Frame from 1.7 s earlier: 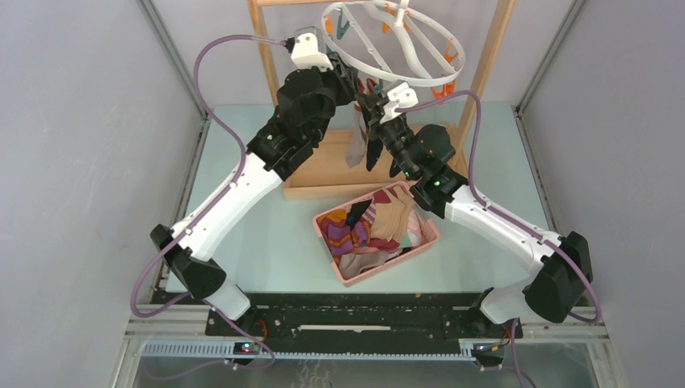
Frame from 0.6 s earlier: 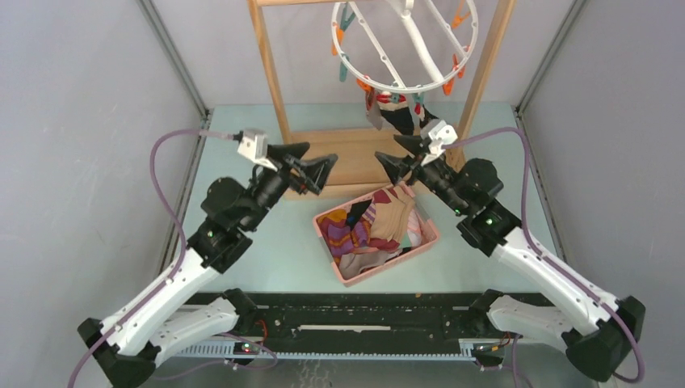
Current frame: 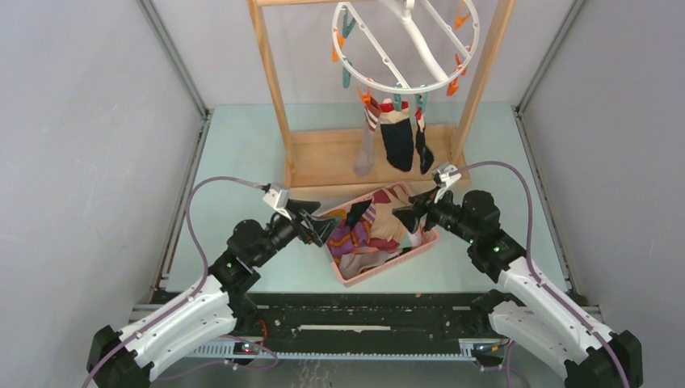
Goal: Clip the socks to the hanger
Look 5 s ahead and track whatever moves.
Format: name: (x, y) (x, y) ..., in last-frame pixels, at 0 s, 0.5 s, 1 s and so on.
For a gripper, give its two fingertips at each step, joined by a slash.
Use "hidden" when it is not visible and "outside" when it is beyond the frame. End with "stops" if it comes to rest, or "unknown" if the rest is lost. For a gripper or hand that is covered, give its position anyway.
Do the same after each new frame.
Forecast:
grey sock with striped cuff: (367, 140) (365, 137) (371, 136) (371, 126) (371, 140) stops
tan sock with maroon toe and heel: (392, 217) (392, 217) (392, 217) (392, 217) (390, 216) (388, 195) (388, 198) (389, 208) stops
robot's left gripper: (320, 203)/(340, 215) (322, 208)/(342, 218) (322, 209)/(343, 217) (322, 210)/(342, 218) (321, 210)/(341, 217) (320, 210)/(341, 217) (320, 210)/(341, 218) (323, 219)/(343, 228) (329, 232)/(349, 240) (335, 248)/(352, 257) (350, 256)/(350, 256)
robot's right gripper: (393, 210)/(409, 199) (388, 220)/(403, 216) (390, 221)/(403, 220) (393, 216)/(403, 217) (387, 217)/(398, 219) (392, 195)/(392, 195) (393, 197)/(393, 197) (387, 212)/(397, 212) (387, 216)/(401, 211) (384, 223)/(397, 218) (385, 222)/(398, 217)

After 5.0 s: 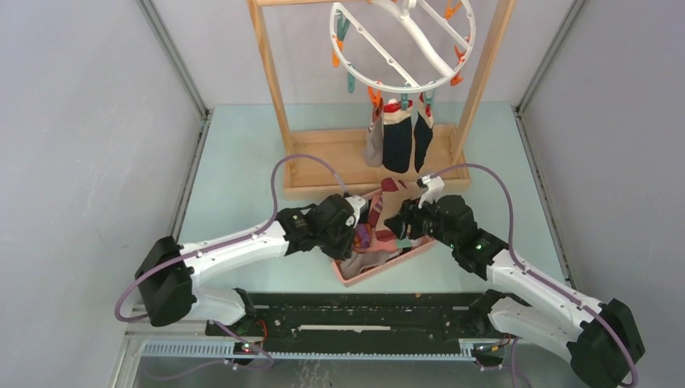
grey sock with striped cuff: (362, 260) (351, 237) (352, 225) (360, 224) (368, 231) (373, 240) (369, 244) (367, 245) (362, 236) (356, 224) (350, 223)
robot's left gripper: (350, 255)/(350, 255) (340, 222)/(340, 222) (341, 210)/(341, 210) (357, 214)/(357, 214) (389, 252)/(392, 253) (358, 232)/(368, 239) (345, 235)/(357, 232) (350, 236)/(362, 230) (361, 234)/(361, 233) (348, 218)/(348, 218) (346, 217)/(346, 217)
robot's right gripper: (385, 222)/(398, 217) (381, 226)/(393, 217) (367, 242)/(376, 226) (371, 228)/(382, 213) (393, 213)/(408, 202) (381, 224)/(393, 215) (366, 243)/(372, 237) (368, 245)/(370, 243) (372, 242)/(375, 238) (388, 228)/(398, 217) (369, 234)/(378, 217)

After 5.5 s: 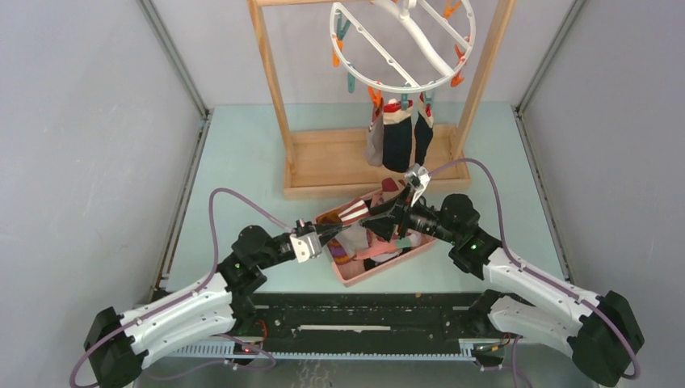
grey sock with striped cuff: (353, 227) (355, 228) (358, 233) (359, 249) (359, 256) (359, 258) (359, 254) (359, 250) (360, 245) (361, 242) (363, 238)
robot's left gripper: (351, 223)/(351, 223) (352, 225)/(352, 225) (355, 229)/(356, 232) (333, 225)/(346, 254) (349, 238)/(356, 251) (363, 241)/(363, 248) (360, 238)/(360, 238) (352, 224)/(352, 224) (354, 225)/(354, 225) (350, 220)/(355, 228) (316, 184)/(334, 203)
robot's right gripper: (361, 222)/(369, 210) (355, 221)/(359, 215) (355, 218)/(355, 218) (374, 238)/(374, 238) (370, 250)/(370, 250) (369, 252)/(369, 252) (370, 253)/(371, 241) (370, 252)/(374, 229) (365, 239)/(370, 223) (367, 229)/(367, 229) (373, 221)/(373, 221)

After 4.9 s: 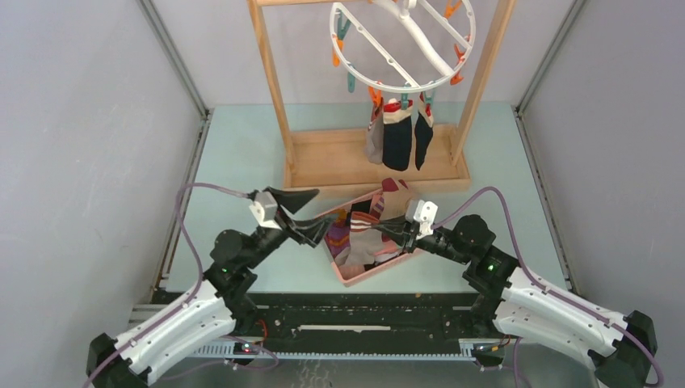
grey sock with striped cuff: (376, 135) (376, 136) (376, 136) (376, 135) (378, 134) (390, 136) (398, 136) (404, 132) stops
navy sock with red and cream cuff: (397, 135) (397, 136) (397, 136) (397, 135) (402, 134) (419, 129) (428, 126) (430, 126) (432, 126) (430, 128) (427, 130)
navy sock with red and cream cuff: (423, 132) (423, 132) (424, 133) (424, 132) (426, 131) (435, 124) (440, 121) stops
grey sock with striped cuff: (362, 239) (365, 226) (361, 201) (340, 147) (374, 141) (400, 145) (410, 142) (407, 134) (405, 126) (397, 130) (398, 129)
teal clothes peg: (351, 81) (351, 81) (351, 81) (351, 81) (351, 81) (360, 89) (366, 93) (370, 95) stops
robot's left gripper: (320, 190)/(338, 211) (319, 113)/(336, 126) (326, 98)/(338, 106) (281, 127)/(301, 138) (288, 149)/(307, 160) (312, 157)/(329, 172) (312, 157)/(329, 172) (309, 157)/(326, 174) (314, 153)/(331, 169) (331, 116)/(349, 124) (348, 96)/(366, 98)
robot's right gripper: (372, 223)/(372, 223) (379, 204)/(379, 204) (377, 176)/(377, 176) (342, 138)/(342, 138) (387, 126)/(387, 126) (434, 119)/(434, 119) (416, 145)/(416, 145) (375, 127)/(375, 127) (406, 105)/(406, 105) stops

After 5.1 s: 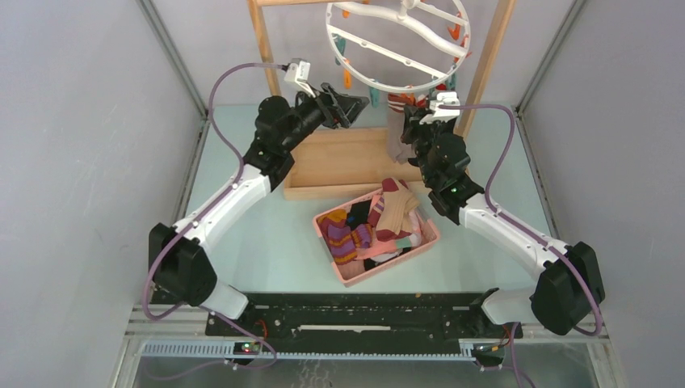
grey sock with striped cuff: (399, 129) (397, 129) (396, 130) (397, 129) (397, 128) (398, 132) (394, 139) (393, 137) (395, 136) (390, 138) (384, 138)
robot's left gripper: (350, 96)/(368, 99) (357, 90)/(375, 93) (366, 87)/(383, 91) (369, 87)/(383, 92) (373, 81)/(385, 86) (377, 81)/(383, 84) (375, 82)/(381, 84) (372, 82)/(383, 85) (373, 83)/(379, 84) stops
robot's right gripper: (409, 105)/(409, 105) (409, 105)/(409, 105) (408, 105)/(408, 105) (409, 104)/(409, 104) (410, 103)/(410, 103) (412, 104)/(412, 104) (406, 118)/(406, 118) (402, 117)/(402, 117) (405, 114)/(405, 114) (402, 115)/(402, 115) (394, 108)/(394, 108)

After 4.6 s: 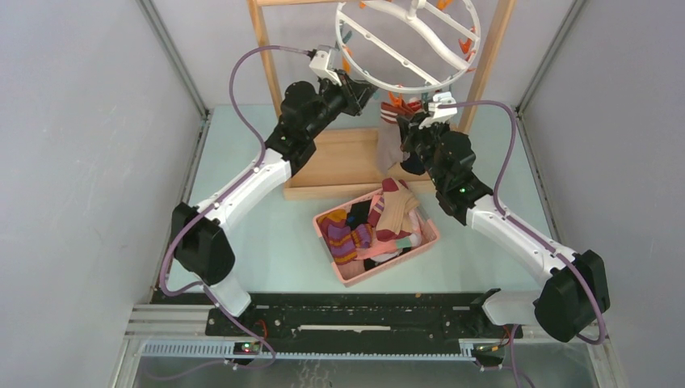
robot's right gripper: (401, 115)/(401, 115) (392, 110)/(392, 110) (387, 115)/(387, 115) (390, 111)/(390, 111) (387, 110)/(387, 110) (384, 102)/(384, 102) (381, 109)/(381, 109) (377, 110)/(377, 110) (377, 110)/(377, 110) (380, 105)/(380, 105) (376, 114)/(376, 114)

